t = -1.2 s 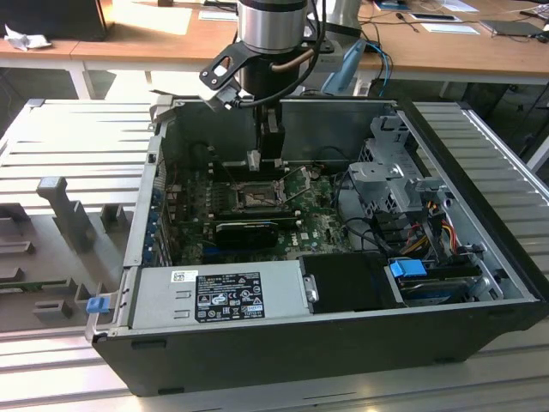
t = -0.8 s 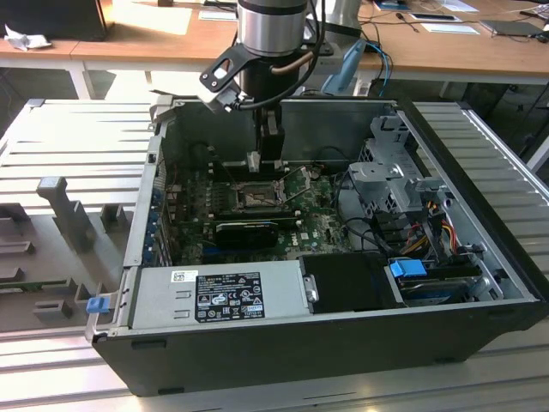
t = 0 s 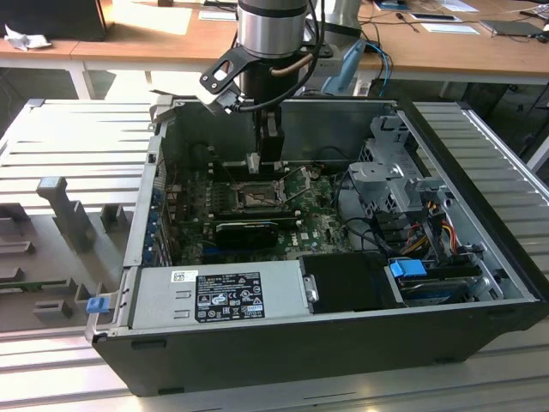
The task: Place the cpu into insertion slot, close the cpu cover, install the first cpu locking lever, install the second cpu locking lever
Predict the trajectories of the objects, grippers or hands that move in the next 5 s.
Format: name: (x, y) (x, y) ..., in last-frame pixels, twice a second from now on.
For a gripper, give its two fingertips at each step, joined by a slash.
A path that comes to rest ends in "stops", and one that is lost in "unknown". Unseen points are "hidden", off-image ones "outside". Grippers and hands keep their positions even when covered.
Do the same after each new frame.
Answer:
silver CPU chip: (263, 162) (262, 164) (262, 166) (261, 168) (260, 171) (261, 174) (263, 178) (264, 181) (263, 185) (260, 188) (259, 190)
gripper: (266, 174)/(263, 156) (265, 175)/(262, 157) (265, 176)/(262, 158) (264, 178)/(261, 160) (261, 184)/(259, 165) (264, 189)/(261, 170) (263, 196)/(260, 178) (265, 194)/(263, 176) (263, 195)/(261, 178) (260, 198)/(258, 180) (259, 202)/(258, 185)

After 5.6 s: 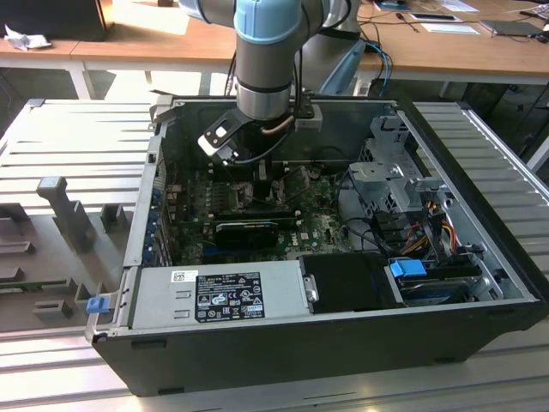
gripper: (259, 205)/(258, 187) (259, 205)/(258, 188) (259, 206)/(258, 189) (260, 206)/(258, 186) (261, 206)/(259, 186) (261, 202)/(259, 183) (261, 196)/(260, 184) (260, 189)/(260, 188) (260, 188)/(260, 188) stops

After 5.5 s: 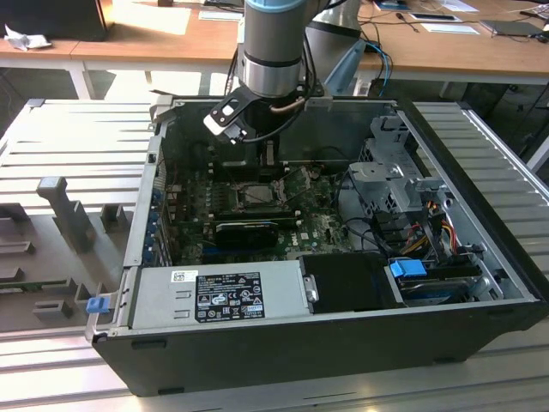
gripper: (264, 183)/(264, 183) (265, 182)/(265, 182) (266, 181)/(266, 181) (266, 181)/(266, 181) (266, 181)/(266, 181) (268, 180)/(268, 180) (268, 178)/(268, 178) (269, 175)/(269, 175) (269, 172)/(269, 171) (271, 169)/(271, 169) (274, 168)/(274, 168)

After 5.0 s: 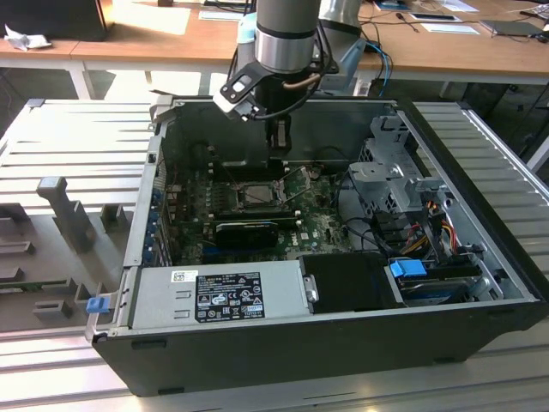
gripper: (274, 168)/(274, 168) (279, 168)/(279, 168) (284, 168)/(284, 168) (289, 168)/(289, 167) (293, 168)/(293, 167) (297, 168)/(297, 167) (301, 168)/(301, 167) (305, 167)/(305, 167) (308, 167)/(308, 167) (314, 167)/(314, 167) (319, 169)/(319, 169)

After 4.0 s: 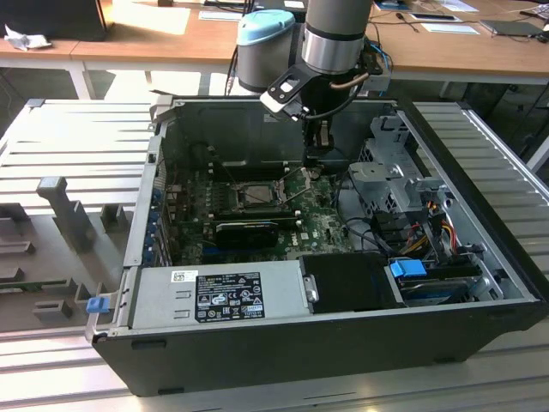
metal CPU socket cover: (295, 184) (295, 184) (295, 184) (295, 184) (294, 183) (291, 183) (289, 182) (286, 182) (283, 181) (279, 181) (271, 185)
gripper: (308, 167)/(308, 167) (314, 167)/(314, 167) (319, 169)/(319, 169) (320, 177)/(320, 177) (318, 179)/(318, 179) (313, 179)/(313, 179) (307, 179)/(307, 179) (302, 179)/(302, 179) (295, 179)/(295, 179) (290, 179)/(290, 179) (286, 179)/(286, 179)

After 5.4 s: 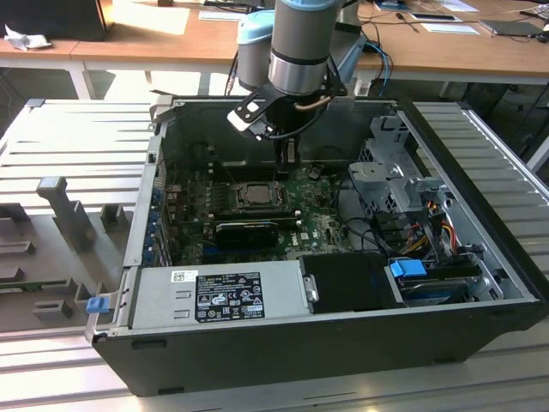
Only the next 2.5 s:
gripper: (281, 180)/(281, 180) (270, 187)/(270, 186) (262, 187)/(262, 187) stops

